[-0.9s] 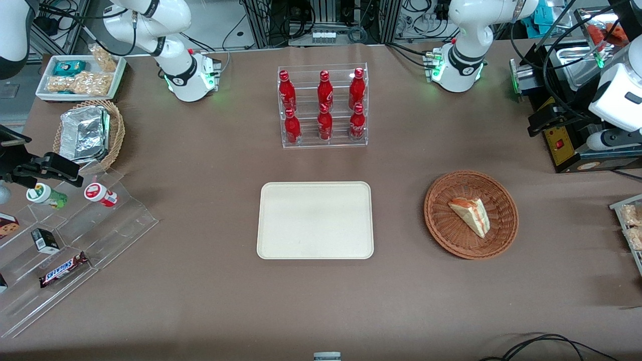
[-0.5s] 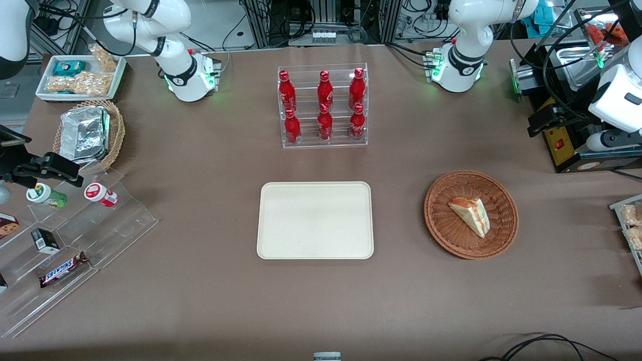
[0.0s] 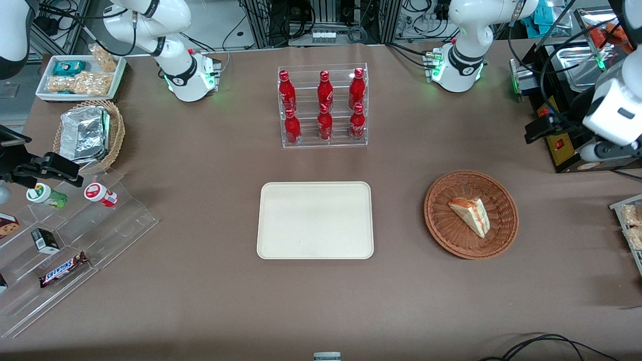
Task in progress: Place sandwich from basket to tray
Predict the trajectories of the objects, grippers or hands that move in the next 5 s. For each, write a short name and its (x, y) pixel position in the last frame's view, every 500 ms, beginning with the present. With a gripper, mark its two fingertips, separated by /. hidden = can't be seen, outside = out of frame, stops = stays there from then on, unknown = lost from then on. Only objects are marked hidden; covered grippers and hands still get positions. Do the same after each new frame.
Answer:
wedge sandwich: (470, 215) (470, 215) (470, 215) (470, 215) (470, 215) (470, 215) (475, 217) (434, 217) (391, 215) (350, 213) (315, 211)
gripper: (529, 140)/(569, 133) (510, 180)/(541, 165) (490, 206)/(511, 185) (475, 210)/(493, 190) (469, 212)/(486, 192) (472, 212)/(482, 199) (480, 215)/(481, 212) (455, 219)/(456, 218) (376, 192)/(378, 192) (325, 190)/(327, 190) (313, 195)/(316, 195)

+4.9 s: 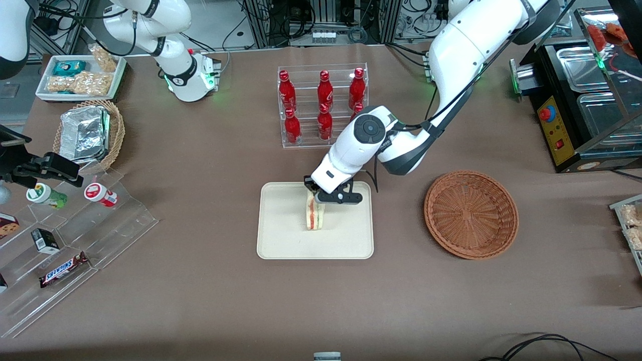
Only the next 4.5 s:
gripper: (315, 194)/(317, 194) (309, 199)/(321, 199) (304, 201)/(329, 200) (370, 194)/(401, 184) (470, 157)/(505, 148) (521, 144)/(557, 134) (538, 133)/(577, 127) (530, 121)/(571, 115) (532, 133)/(574, 125) (533, 131)/(575, 124)

